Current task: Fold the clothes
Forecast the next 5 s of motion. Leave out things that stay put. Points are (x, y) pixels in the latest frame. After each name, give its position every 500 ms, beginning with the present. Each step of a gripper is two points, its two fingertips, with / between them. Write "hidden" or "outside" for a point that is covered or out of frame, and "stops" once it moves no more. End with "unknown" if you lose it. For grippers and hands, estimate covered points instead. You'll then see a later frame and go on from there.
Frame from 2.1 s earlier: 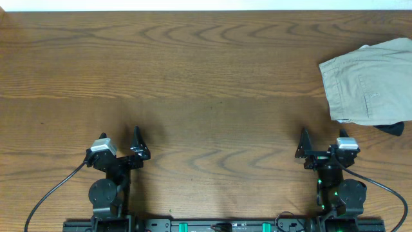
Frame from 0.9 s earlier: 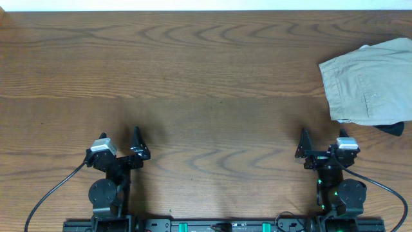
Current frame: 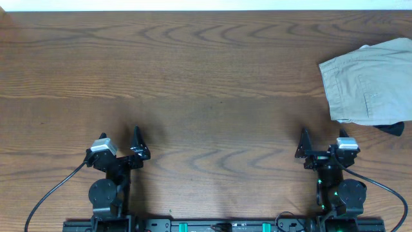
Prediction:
robot's right gripper: (304, 129)/(339, 130) (304, 129)/(339, 130) (302, 129)/(336, 129) (288, 133)/(308, 130) (286, 137)/(314, 125) (302, 95)/(337, 98) (307, 84)/(340, 85) (316, 94)/(347, 88) (328, 94)/(343, 91) (340, 92)/(340, 92) (325, 71)/(325, 71)

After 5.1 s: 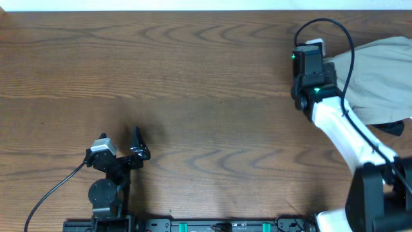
grey-green shorts: (370, 82) (362, 86) (362, 87) (362, 87) (362, 87) (362, 87) (362, 87) (362, 83) (364, 76) (345, 79) (322, 86)
robot's right gripper: (321, 69)/(321, 69) (282, 69)/(282, 69) (320, 102)/(338, 104) (338, 121)/(352, 137) (337, 118)/(354, 143) (334, 116)/(350, 137) (334, 112)/(348, 129) (334, 116)/(334, 117) (341, 86)/(341, 86) (299, 85)/(299, 85) (240, 96)/(240, 96)

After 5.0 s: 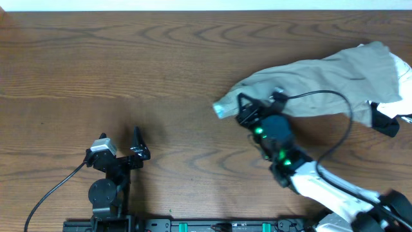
grey-green shorts: (322, 86) (272, 91) (248, 92) (239, 93) (233, 100) stops
robot's left gripper: (107, 134)/(138, 128) (107, 134)/(138, 128) (107, 134)/(138, 128) (107, 134)/(138, 128) (107, 134)/(137, 128) (107, 134)/(138, 128) (107, 134)/(138, 128) (127, 128)/(154, 129) (157, 134)/(174, 144) (134, 137)/(159, 136) (156, 146)/(178, 135)
robot's right gripper: (240, 96)/(240, 96) (194, 97)/(194, 97) (173, 88)/(174, 88) (155, 100)/(170, 100) (172, 101)/(199, 99) (260, 109)/(291, 121) (283, 119)/(311, 138) (286, 127)/(315, 145) (286, 125)/(315, 143) stops

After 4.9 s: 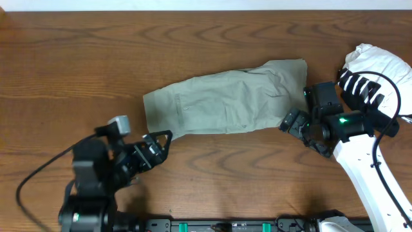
grey-green shorts: (231, 101) (231, 101) (231, 101) (231, 101) (228, 102) (222, 105) (221, 106) (221, 106) (221, 107) (222, 110) (234, 123)
robot's left gripper: (150, 142)/(172, 134) (162, 154)/(186, 138) (173, 147)/(189, 123) (176, 140)/(190, 116) (175, 127)/(178, 122) (164, 127)/(166, 123) (164, 129)/(167, 125) (164, 129)/(167, 125) (166, 129)/(167, 128) (169, 128)/(169, 127) (166, 124)/(166, 124)
robot's right gripper: (286, 124)/(315, 142) (286, 123)/(315, 141) (287, 124)/(315, 142) (288, 127)/(317, 145) (300, 123)/(326, 145) (279, 124)/(295, 149) (277, 117)/(286, 144) (280, 114)/(284, 141) (281, 122)/(282, 128) (289, 114)/(289, 114) (315, 104)/(315, 104)

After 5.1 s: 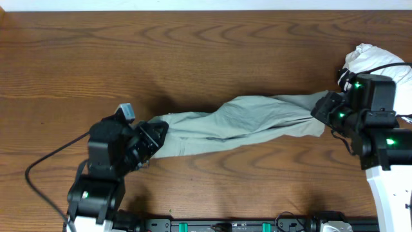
grey-green shorts: (236, 126) (240, 137) (231, 130) (222, 108) (224, 93) (225, 90) stops
robot's left gripper: (166, 125)/(166, 125) (166, 136)/(166, 136) (147, 138)/(147, 138) (150, 84)/(153, 79) (125, 98)/(146, 76) (122, 125)/(151, 107) (137, 123)/(162, 110) (142, 114)/(164, 103) (124, 105)/(142, 91) (131, 112)/(149, 98) (137, 111)/(153, 99)
robot's right gripper: (319, 103)/(319, 103) (326, 113)/(326, 113) (331, 111)/(331, 111) (307, 81)/(308, 81) (300, 71)/(327, 86) (312, 101)/(345, 117) (291, 119)/(319, 130) (284, 124)/(311, 135) (283, 121)/(309, 131) (287, 118)/(311, 128) (294, 120)/(316, 130)

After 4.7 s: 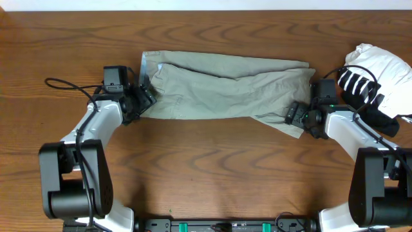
grey-green shorts: (225, 89) (227, 90) (228, 105) (229, 120) (231, 126) (231, 126) (231, 126) (231, 126) (229, 123) (220, 119) (213, 117)
robot's left gripper: (134, 112)/(152, 98) (143, 108)/(149, 103) (147, 119)/(147, 118) (127, 136)/(133, 132) (117, 137)/(136, 121) (139, 128)/(158, 118) (149, 126)/(167, 118) (160, 123)/(161, 123) (157, 109)/(157, 108) (144, 96)/(145, 95) (137, 92)/(137, 91)
robot's right gripper: (290, 118)/(315, 128) (300, 123)/(311, 128) (306, 139)/(306, 139) (314, 147)/(314, 147) (306, 131)/(337, 144) (293, 115)/(324, 125) (291, 118)/(321, 127) (291, 119)/(321, 128) (296, 118)/(327, 127) (294, 119)/(325, 129) (289, 137)/(312, 145)

